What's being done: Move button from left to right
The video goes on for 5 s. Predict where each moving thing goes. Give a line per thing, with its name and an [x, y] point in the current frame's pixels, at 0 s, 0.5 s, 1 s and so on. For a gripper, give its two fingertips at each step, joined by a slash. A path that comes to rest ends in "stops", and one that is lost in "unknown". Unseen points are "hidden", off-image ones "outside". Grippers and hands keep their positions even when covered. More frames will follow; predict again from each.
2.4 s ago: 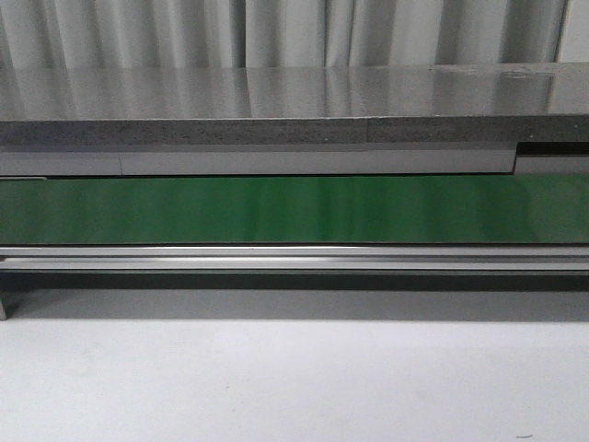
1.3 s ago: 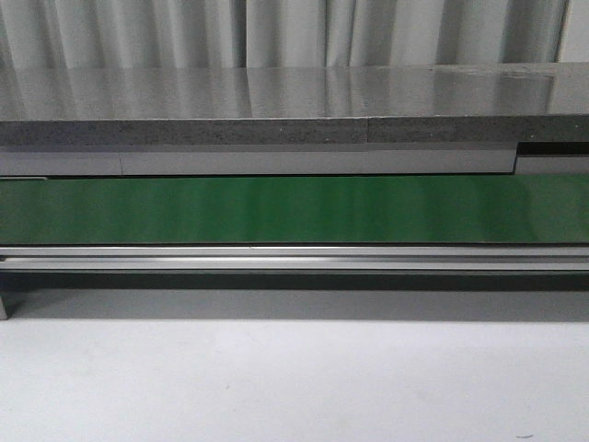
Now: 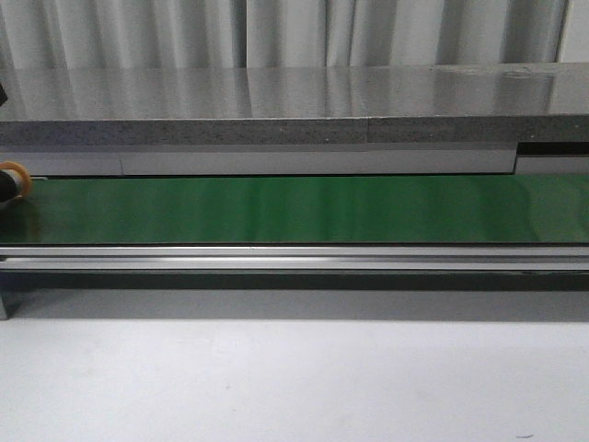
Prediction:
black push button with yellow cap: [7, 184] [22, 191] [52, 194] [90, 194] [131, 194] [172, 193] [214, 193] [256, 192] [299, 192] [342, 191] [386, 191]

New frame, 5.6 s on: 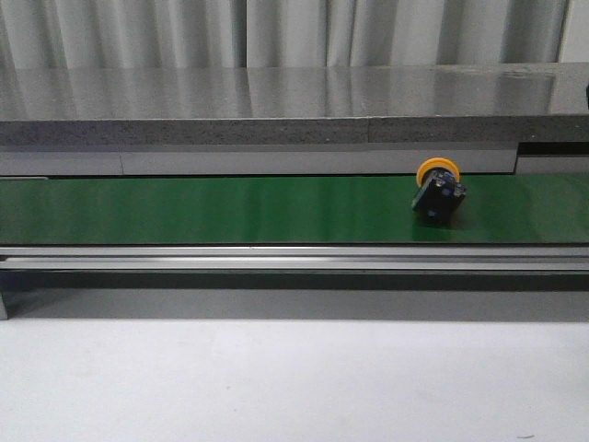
black push button with yellow cap: [438, 190] [486, 190] [532, 190] [519, 181] [587, 107] hidden hidden hidden hidden hidden hidden
robot's right gripper: outside [500, 149]/[570, 171] [483, 193]/[548, 212] [497, 194]/[532, 204] outside outside outside outside outside outside outside

